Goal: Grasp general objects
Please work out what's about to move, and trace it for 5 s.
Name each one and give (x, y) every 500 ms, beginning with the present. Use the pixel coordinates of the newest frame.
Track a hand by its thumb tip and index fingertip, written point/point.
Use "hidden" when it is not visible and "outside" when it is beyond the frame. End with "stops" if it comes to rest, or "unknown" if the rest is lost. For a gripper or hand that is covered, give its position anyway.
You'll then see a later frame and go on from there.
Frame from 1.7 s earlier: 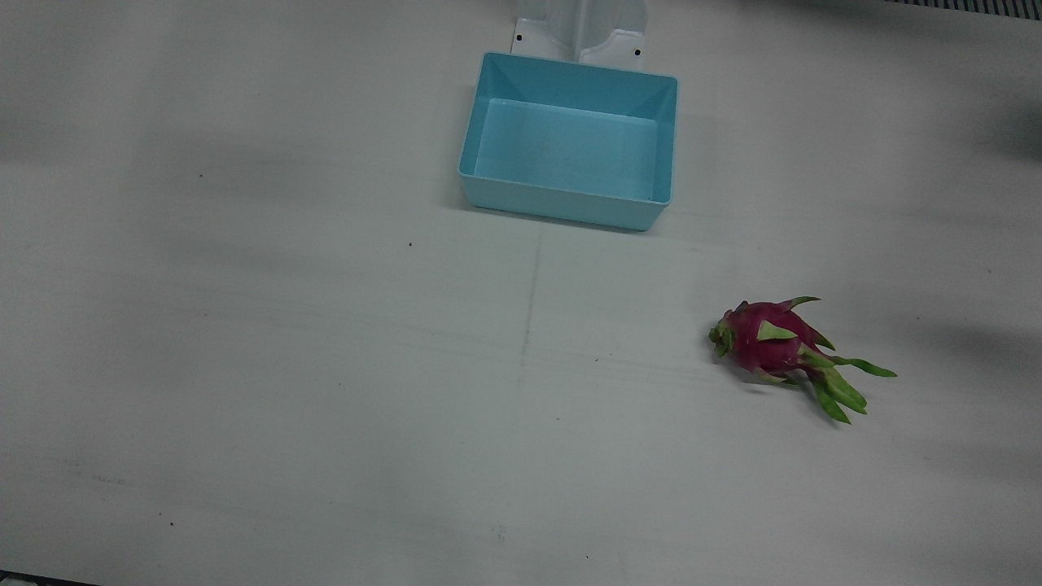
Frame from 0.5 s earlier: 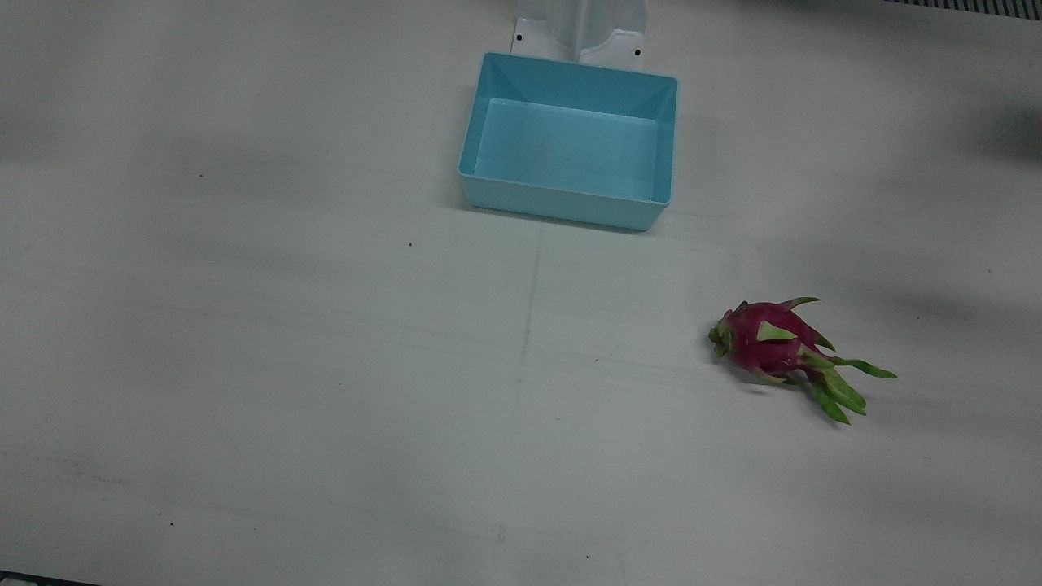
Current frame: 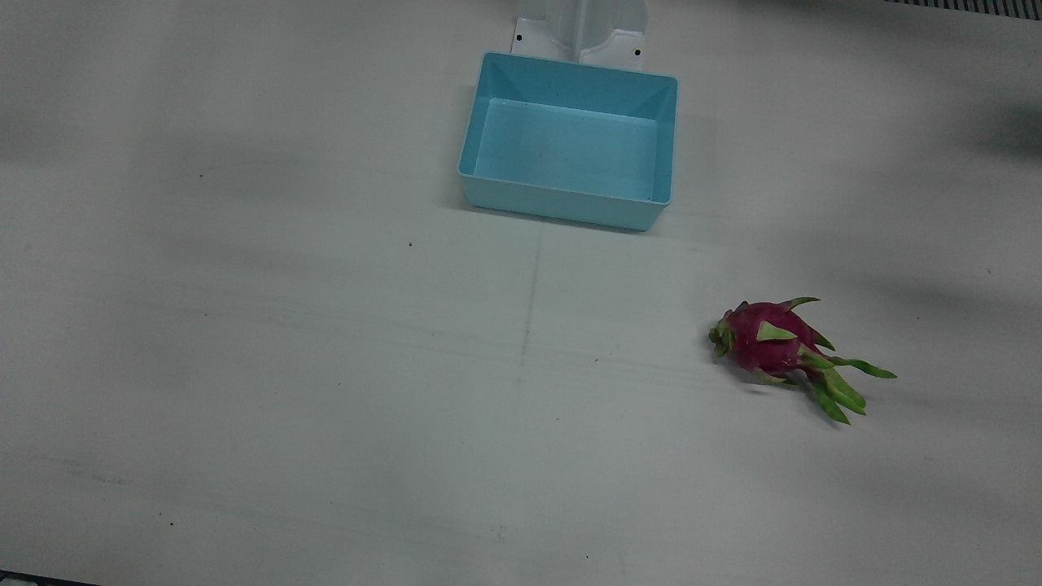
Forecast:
white five-fingered robot hand: outside outside outside (870, 184)/(810, 284) (789, 225)/(747, 342) (762, 255)/(731, 374) (759, 269)/(731, 380) (752, 271)/(724, 372) (745, 273)/(716, 363) stops

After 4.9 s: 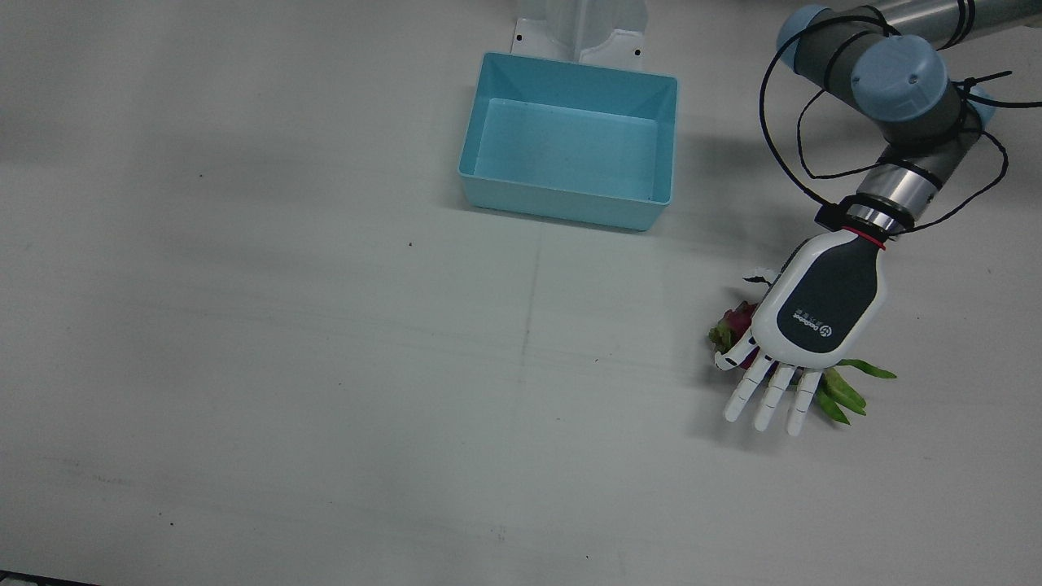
pink dragon fruit: (785, 347) (787, 346) (789, 344) (791, 342) (793, 338) (794, 325) (792, 308) (780, 279) (743, 212) (683, 112) (630, 68)
white five-fingered robot hand: (746, 278)/(718, 363) (749, 282)/(728, 367) (752, 287)/(736, 370) (755, 293)/(740, 371) (756, 296)/(745, 372) (751, 282)/(748, 363) (745, 263)/(747, 351) (737, 222)/(730, 327) (711, 148)/(686, 259) (670, 45)/(616, 154) outside

